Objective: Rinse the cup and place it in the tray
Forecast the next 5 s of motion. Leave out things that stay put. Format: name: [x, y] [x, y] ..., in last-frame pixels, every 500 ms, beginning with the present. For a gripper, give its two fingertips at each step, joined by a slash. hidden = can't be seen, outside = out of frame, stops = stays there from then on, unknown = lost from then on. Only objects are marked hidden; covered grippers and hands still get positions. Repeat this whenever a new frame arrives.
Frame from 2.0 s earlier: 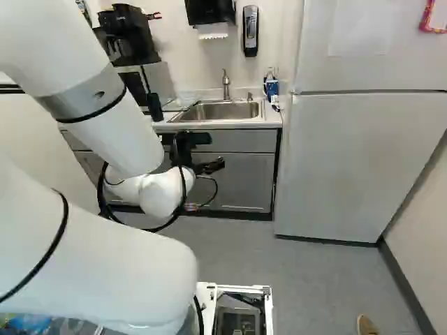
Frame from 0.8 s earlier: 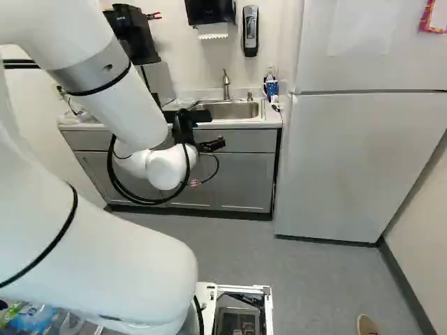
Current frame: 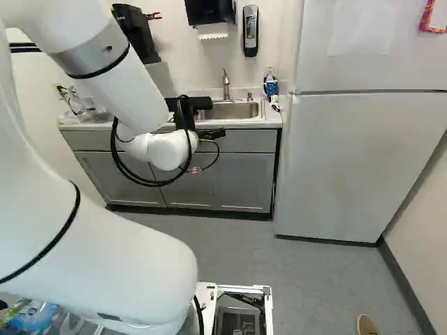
black gripper with orange tips: [189, 128]/[223, 129] [189, 122]/[223, 124] [189, 116]/[223, 117] [189, 109]/[223, 110] [189, 101]/[223, 101] [188, 94]/[223, 94] [188, 87]/[223, 88] [187, 80]/[223, 81] [187, 74]/[223, 75] [187, 70]/[222, 70] [187, 65]/[222, 65]

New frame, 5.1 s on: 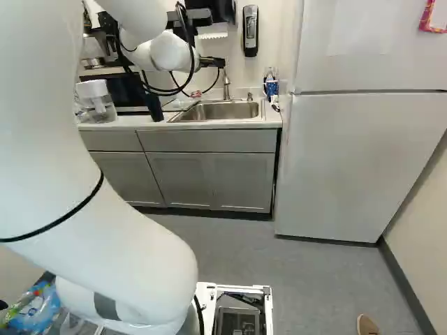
metal faucet lever: [225, 74] [226, 74] [233, 73] [246, 73] [253, 74] [254, 74] [252, 75] [248, 76] stops
black gripper with orange tips: [186, 64]/[222, 64] [186, 63]/[222, 64] [186, 64]/[222, 64] [186, 64]/[222, 64] [186, 64]/[222, 64] [186, 64]/[222, 64] [186, 64]/[222, 64] [186, 64]/[222, 64] [187, 64]/[223, 64] [193, 65]/[227, 66] [202, 68]/[234, 69]

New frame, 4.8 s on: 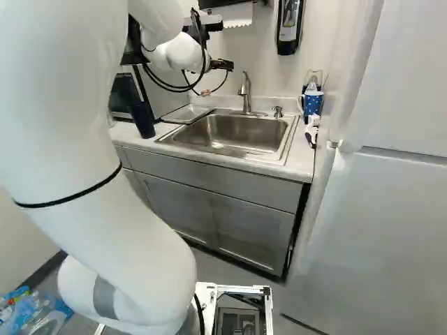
black gripper with orange tips: [198, 66]/[231, 68] [207, 70]/[238, 71] [213, 72]/[243, 74] [217, 72]/[246, 74] [219, 71]/[247, 73] [220, 68]/[248, 70] [222, 66]/[250, 68] [221, 66]/[249, 68] [215, 67]/[244, 69] [206, 67]/[237, 69] [199, 71]/[231, 73]

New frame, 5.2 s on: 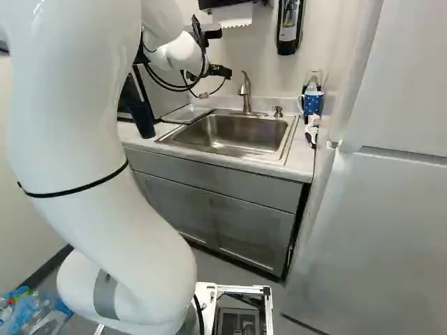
black gripper with orange tips: [197, 74]/[229, 77] [196, 87]/[228, 88] [196, 96]/[228, 97] [199, 106]/[230, 107] [204, 112]/[235, 112] [211, 113]/[242, 114] [212, 113]/[243, 114] [205, 111]/[236, 111] [201, 105]/[231, 105] [199, 98]/[228, 98] [198, 91]/[226, 91]

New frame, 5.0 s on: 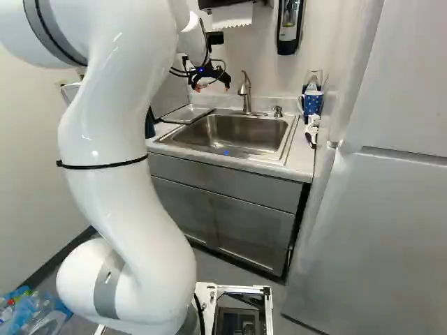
black gripper with orange tips: [198, 91]/[226, 91] [205, 91]/[233, 89] [213, 87]/[240, 86] [217, 84]/[244, 82] [217, 79]/[244, 77] [217, 73]/[245, 71] [212, 73]/[240, 72] [205, 78]/[233, 77] [198, 88]/[227, 87] [195, 101]/[225, 100] [197, 110]/[229, 109]

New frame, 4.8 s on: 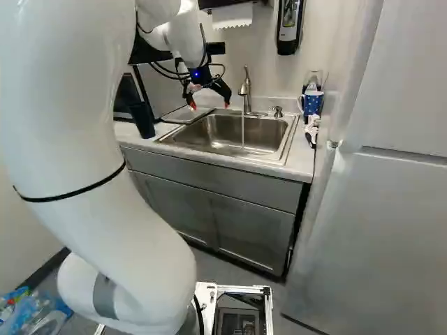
black gripper with orange tips: [195, 109]/[226, 107] [201, 111]/[233, 111] [197, 112]/[229, 111] [190, 113]/[223, 111] [178, 113]/[211, 111] [166, 114]/[200, 112] [153, 116]/[188, 112] [141, 117]/[176, 113] [131, 118]/[165, 113] [127, 117]/[161, 112] [124, 119]/[158, 114]

